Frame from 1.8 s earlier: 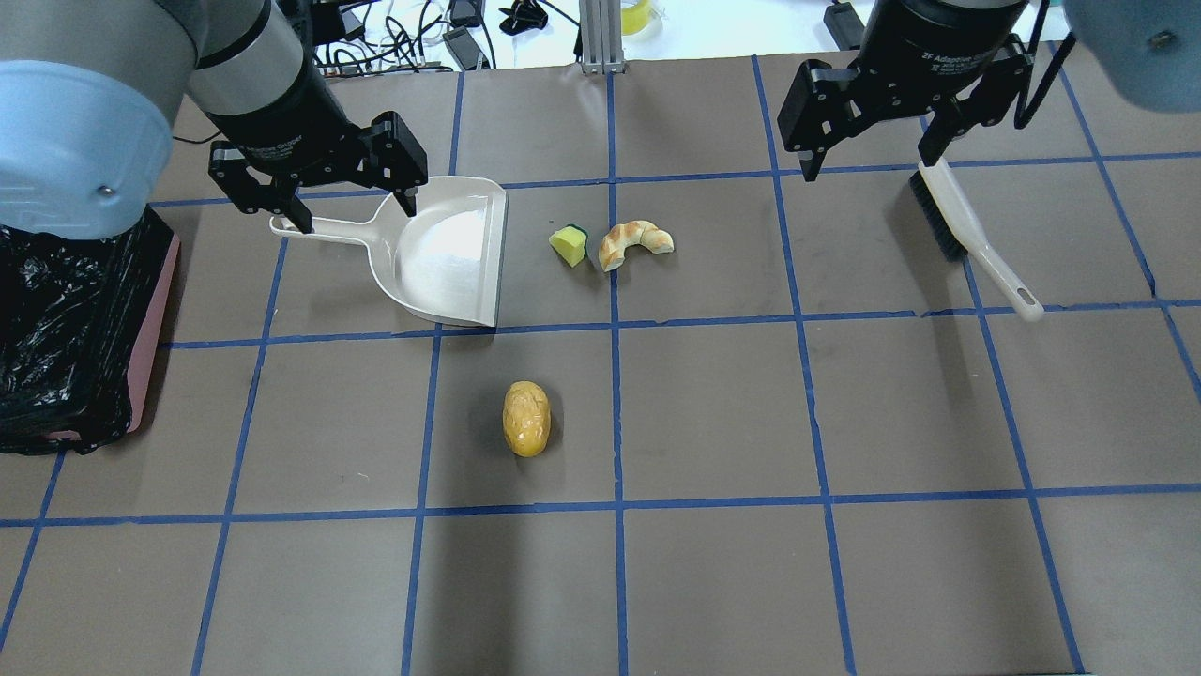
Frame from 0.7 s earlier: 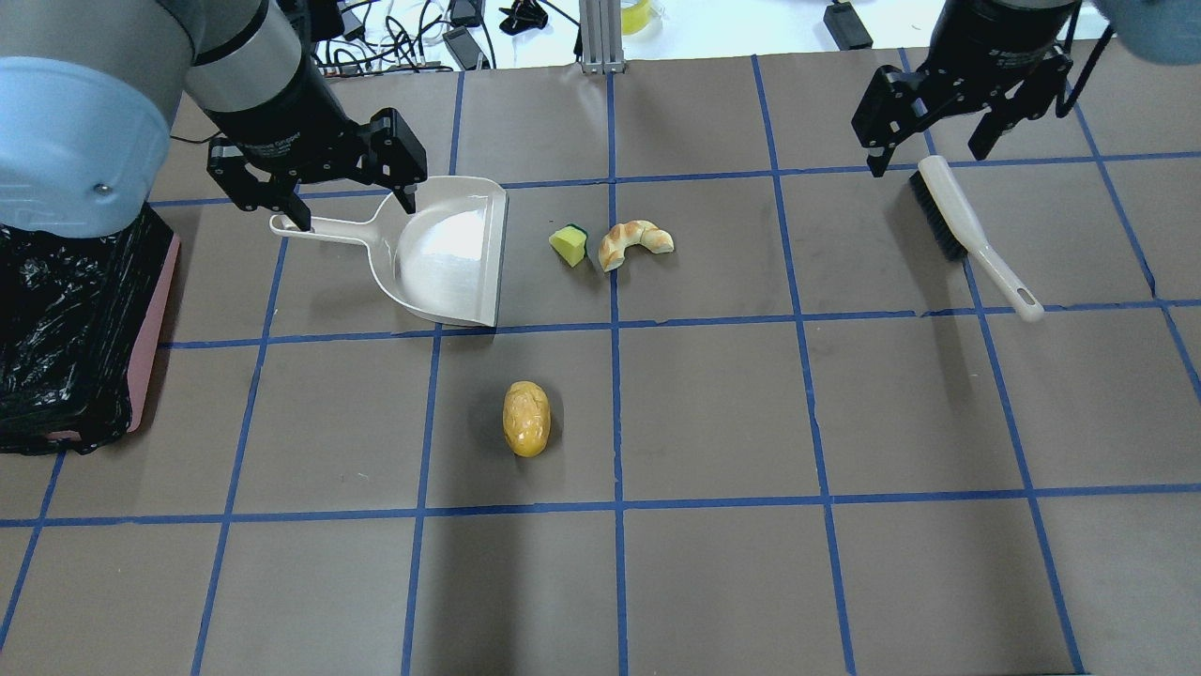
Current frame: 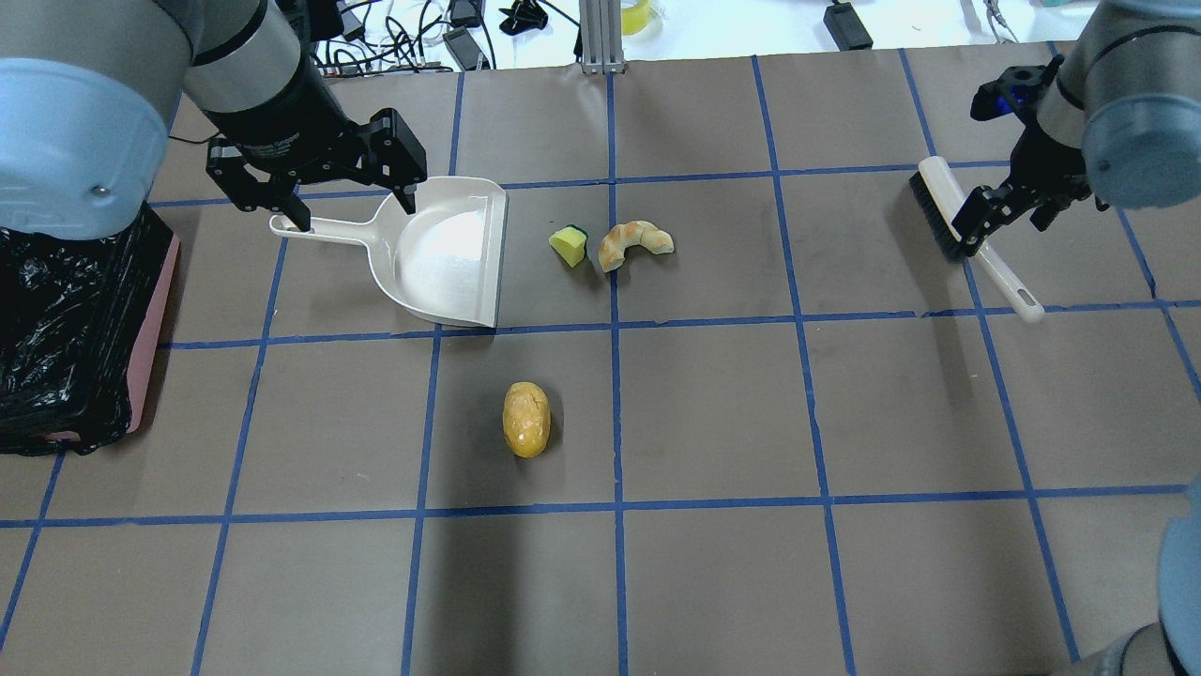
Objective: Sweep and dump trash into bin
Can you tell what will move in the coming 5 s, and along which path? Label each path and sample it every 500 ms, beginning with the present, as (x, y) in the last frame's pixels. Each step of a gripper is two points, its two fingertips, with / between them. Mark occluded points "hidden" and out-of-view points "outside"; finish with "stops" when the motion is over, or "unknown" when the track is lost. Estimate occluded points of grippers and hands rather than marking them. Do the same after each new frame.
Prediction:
white hand brush with black bristles: (972, 233) (972, 233) (973, 232) (958, 215) (843, 204) (722, 202) (629, 243) (524, 274) (475, 273) (430, 272) (480, 269)
yellow-green sponge piece: (569, 244) (569, 244) (569, 244) (569, 244) (569, 244) (569, 244) (554, 241) (505, 239) (443, 238) (383, 239) (389, 240)
curved croissant piece: (634, 242) (634, 242) (634, 242) (634, 242) (634, 242) (634, 242) (596, 253) (504, 278) hidden hidden (404, 284)
robot's left gripper: (314, 223)/(409, 206) (317, 226)/(412, 210) (306, 223)/(399, 211) (236, 212)/(324, 199) (165, 205)/(248, 196) (109, 218)/(187, 212) (166, 196)/(226, 204) (247, 174)/(285, 214) (279, 176)/(306, 221) (299, 178)/(323, 222) (308, 178)/(320, 226)
robot's right gripper: (970, 244)/(1037, 222) (982, 285)/(1038, 265) (998, 295)/(1022, 286) (992, 279)/(1011, 273) (869, 253)/(889, 248) (721, 253)/(741, 251) (630, 293)/(649, 293) (522, 323)/(541, 326) (417, 330)/(437, 335) (417, 321)/(437, 326) (490, 329)/(512, 331)

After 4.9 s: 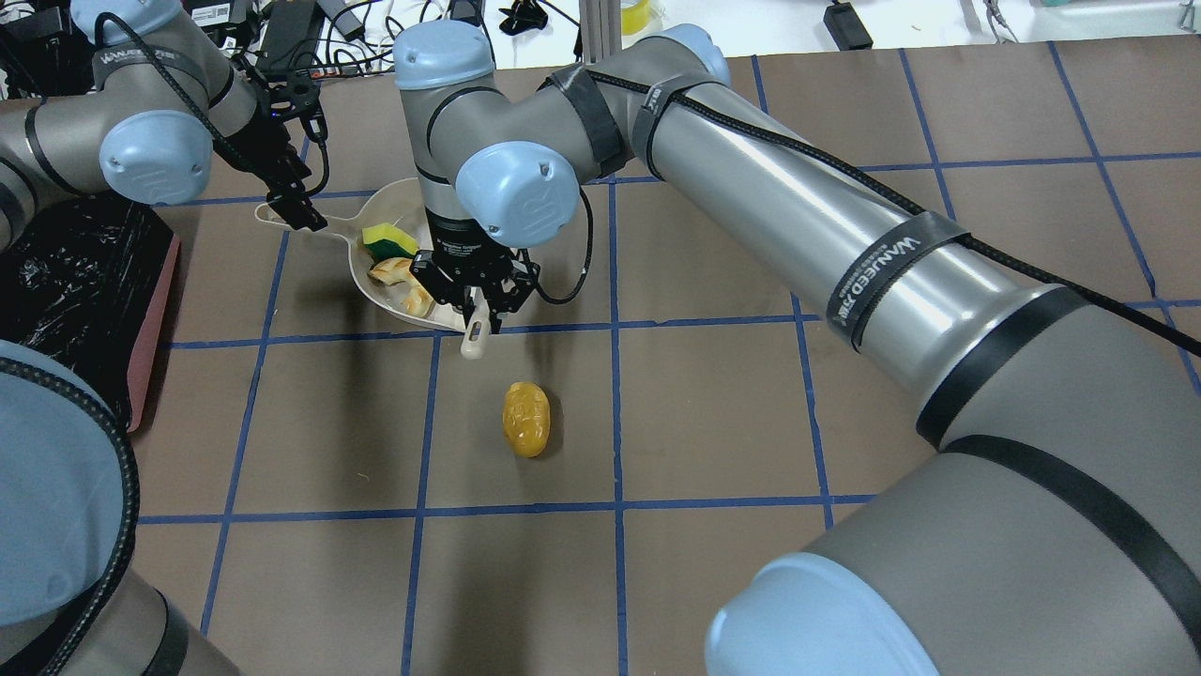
white dustpan: (387, 252) (390, 253) (394, 253) (389, 234) (381, 281) (378, 330) (388, 367) (398, 404) stops
white hand brush with black bristles: (469, 265) (527, 288) (582, 310) (582, 310) (582, 310) (582, 309) (584, 308) (585, 306) (571, 361) (539, 421) (477, 454)
yellow-green sponge piece: (388, 240) (389, 240) (390, 240) (385, 232) (381, 268) (379, 307) (387, 344) (394, 381) stops
curved croissant piece: (403, 284) (404, 284) (406, 282) (419, 256) (427, 280) (434, 310) (442, 345) (450, 379) stops
robot's left gripper: (307, 179)/(321, 226) (307, 192)/(310, 243) (307, 210)/(309, 257) (310, 231)/(311, 251) (294, 258)/(292, 278) (292, 315)/(287, 338) (297, 369)/(292, 393) (307, 393)/(304, 417) stops
robot's right gripper: (477, 325)/(498, 328) (551, 350)/(573, 352) (580, 368)/(602, 370) (580, 369)/(602, 371) (579, 369)/(602, 371) (579, 368)/(602, 370) (581, 367)/(604, 369) (584, 367)/(606, 368) (584, 391)/(606, 393) (543, 480)/(564, 482) (470, 512)/(492, 516)

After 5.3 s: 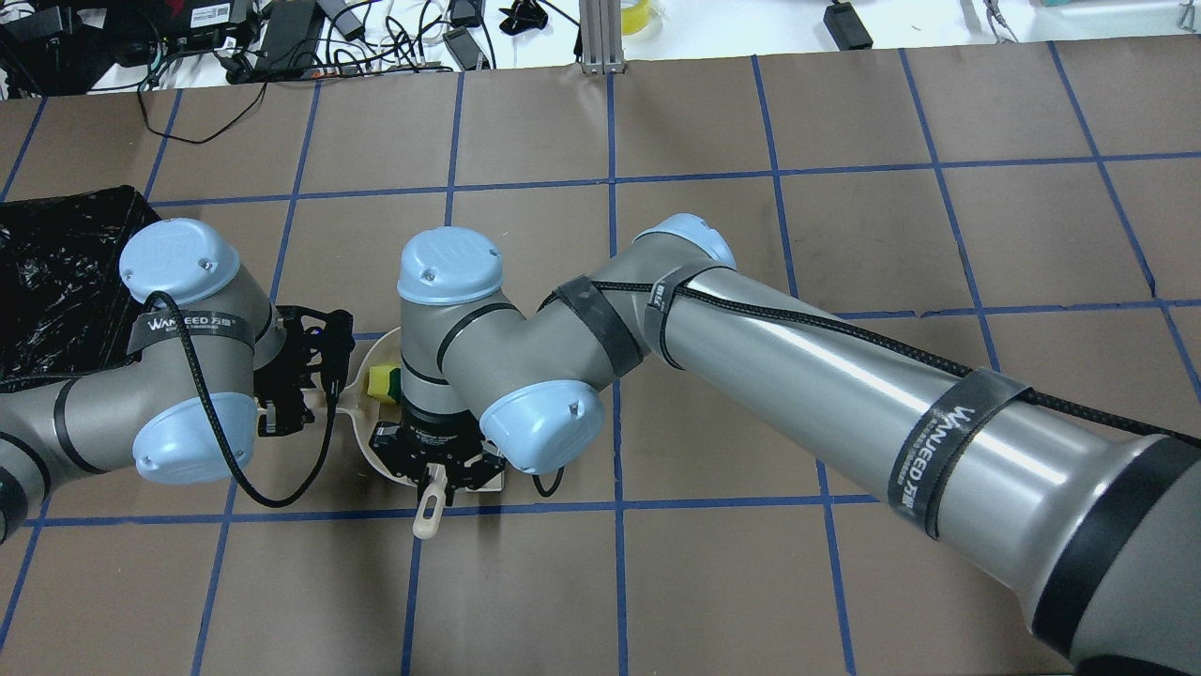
white dustpan: (403, 404) (403, 404) (403, 404) (403, 404) (403, 404) (403, 403) (399, 395) (380, 370) (360, 344) (336, 317) (179, 240)
white hand brush with black bristles: (445, 445) (466, 395) (591, 305) (786, 212) (923, 204) (958, 216) (969, 226) (972, 228) stops
yellow-green sponge piece: (387, 383) (390, 383) (390, 383) (390, 383) (390, 383) (390, 382) (388, 377) (371, 356) (353, 335) (330, 313) (163, 251)
curved croissant piece: hidden (443, 361) (444, 361) (445, 361) (445, 361) (445, 360) (442, 354) (422, 330) (401, 305) (375, 279) (201, 200)
yellow potato: hidden hidden (454, 398) (454, 398) (454, 396) (456, 395) (452, 390) (434, 365) (417, 341) (394, 315) (228, 245)
robot's left gripper: (312, 396)/(309, 420) (312, 396)/(309, 420) (312, 396)/(309, 420) (313, 395)/(310, 419) (312, 393)/(310, 417) (313, 394)/(310, 418) (312, 390)/(309, 414) (311, 382)/(309, 406) (310, 370)/(310, 394) (242, 331)/(244, 354) (53, 281)/(59, 304)
robot's right gripper: (429, 494)/(452, 498) (457, 451)/(480, 454) (575, 375)/(598, 376) (786, 268)/(809, 269) (928, 265)/(949, 265) (974, 276)/(994, 275) (980, 283)/(1000, 281) (972, 258)/(1038, 253) (1021, 201)/(1113, 192) (972, 193)/(1078, 194) (856, 202)/(966, 211)

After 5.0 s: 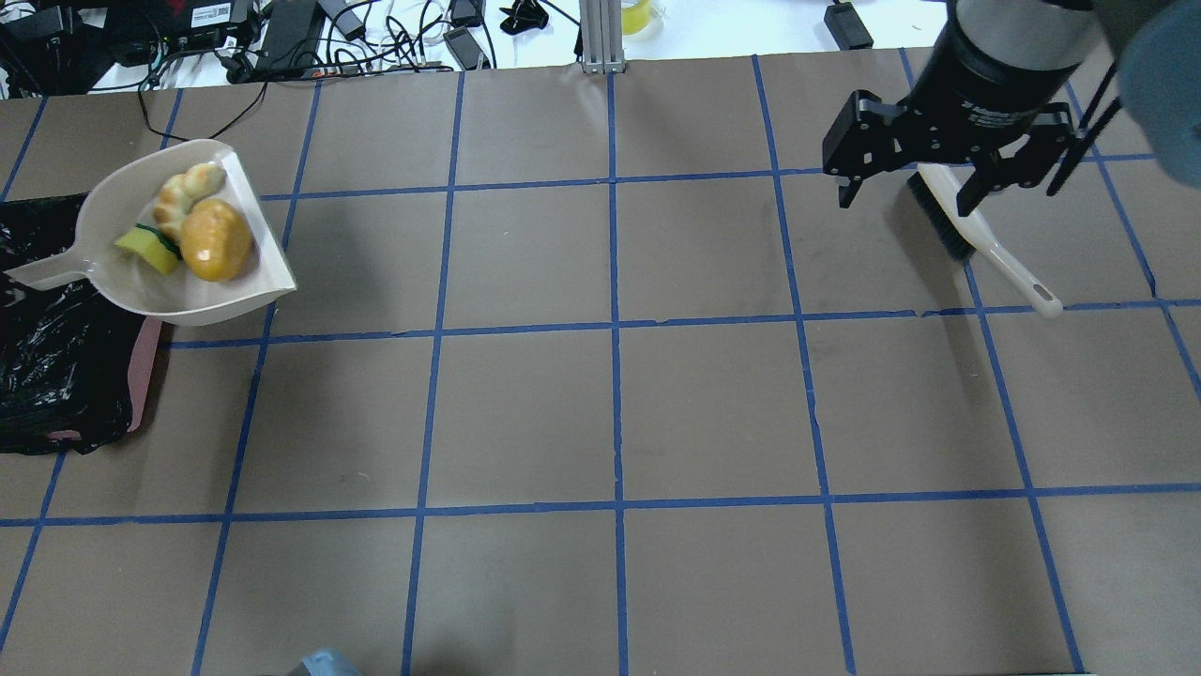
white dustpan: (165, 233) (23, 255) (2, 300) hidden hidden hidden (4, 233) (5, 238) (7, 247) (12, 254) (44, 255)
yellow-green sponge piece: (148, 246) (0, 278) hidden hidden hidden hidden hidden hidden hidden (30, 312) hidden
curved croissant piece: (186, 193) (13, 215) (0, 310) hidden hidden (52, 379) stops
yellow potato: (214, 238) (51, 259) hidden hidden (15, 366) hidden hidden hidden hidden hidden hidden
robot's left gripper: (32, 281)/(39, 304) outside outside outside outside outside outside outside outside outside outside
robot's right gripper: (849, 199)/(957, 208) (813, 179)/(915, 188) stops

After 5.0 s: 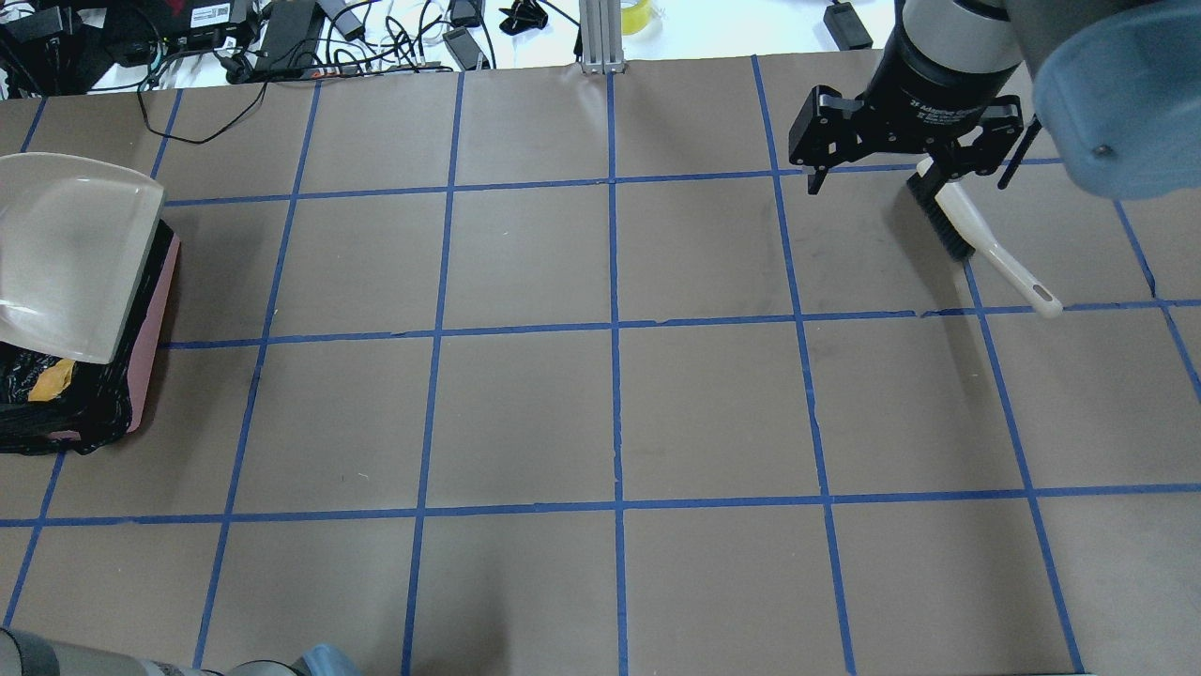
white dustpan: (47, 255) (142, 220) (264, 195) (326, 188) (368, 187) (395, 185) (406, 183) (409, 178) (407, 208) (400, 246) (400, 251)
robot's left gripper: outside (27, 198)/(23, 224) (170, 196)/(169, 220) (250, 197)/(250, 220) (297, 196)/(297, 217) (318, 195)/(319, 216) (327, 195)/(329, 215) (333, 192)/(334, 211) (334, 210)/(334, 230) (323, 236)/(321, 256) (325, 247)/(322, 267)
robot's right gripper: (816, 185)/(919, 193) (815, 185)/(919, 193) (816, 185)/(919, 192) (816, 185)/(919, 192) (816, 185)/(919, 192) (816, 184)/(919, 191) (816, 184)/(920, 191) (816, 184)/(920, 191) (821, 183)/(926, 188) (829, 173)/(939, 178) (819, 179)/(929, 185)

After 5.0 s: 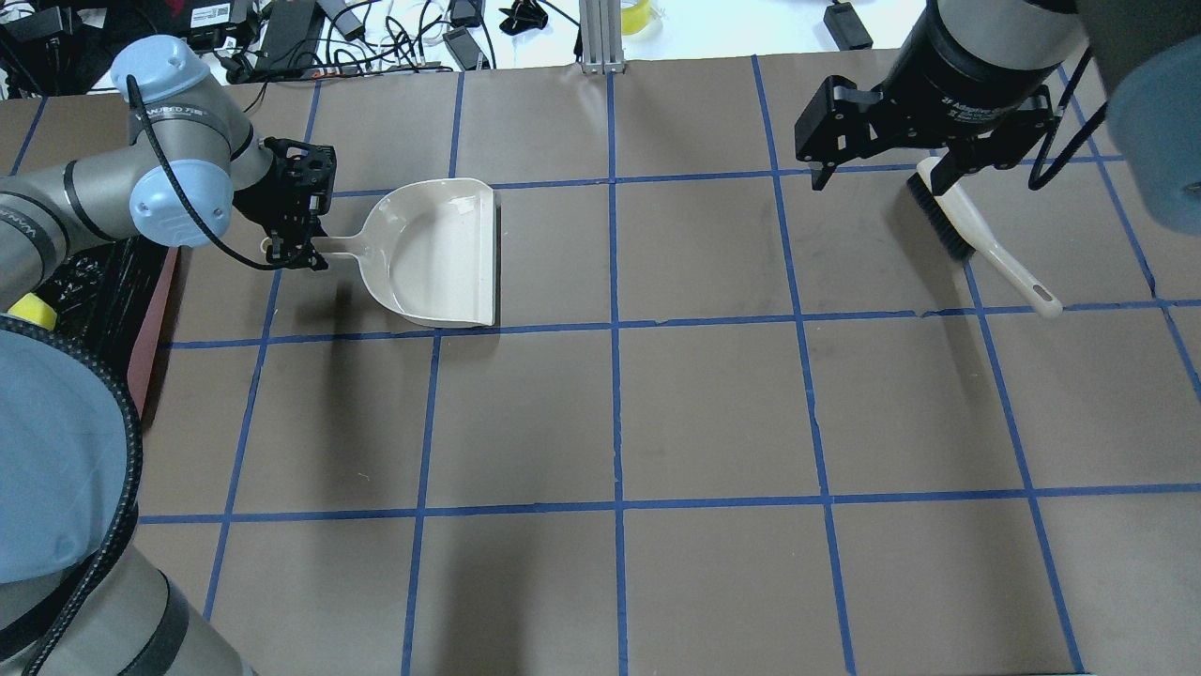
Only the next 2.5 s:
robot's left gripper: (326, 247)/(323, 268) (326, 221)/(319, 274) (300, 186)/(297, 243) (296, 168)/(316, 228) (286, 176)/(347, 220) (258, 186)/(349, 196)
robot's right gripper: (819, 180)/(928, 186) (824, 181)/(933, 187) (839, 176)/(950, 178) (846, 185)/(957, 185) stops

